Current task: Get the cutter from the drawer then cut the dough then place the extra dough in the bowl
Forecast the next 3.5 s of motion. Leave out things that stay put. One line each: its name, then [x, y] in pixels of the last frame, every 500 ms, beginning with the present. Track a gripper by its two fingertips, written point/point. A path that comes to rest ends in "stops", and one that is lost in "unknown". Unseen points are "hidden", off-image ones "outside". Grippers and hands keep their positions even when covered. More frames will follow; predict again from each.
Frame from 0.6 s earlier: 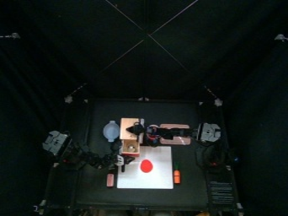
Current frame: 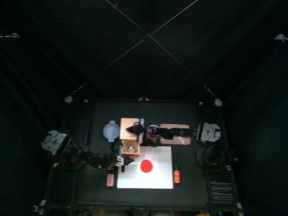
left gripper: [134, 161]/[134, 159] [129, 157]/[130, 153] [125, 154]/[126, 147] [120, 150]/[122, 142] stops
right gripper: [126, 129]/[126, 130] [128, 133]/[128, 135] [129, 138]/[129, 141] [131, 142]/[131, 147] [130, 143]/[130, 147] [130, 144]/[130, 147] [129, 145]/[129, 147] [138, 143]/[138, 145]

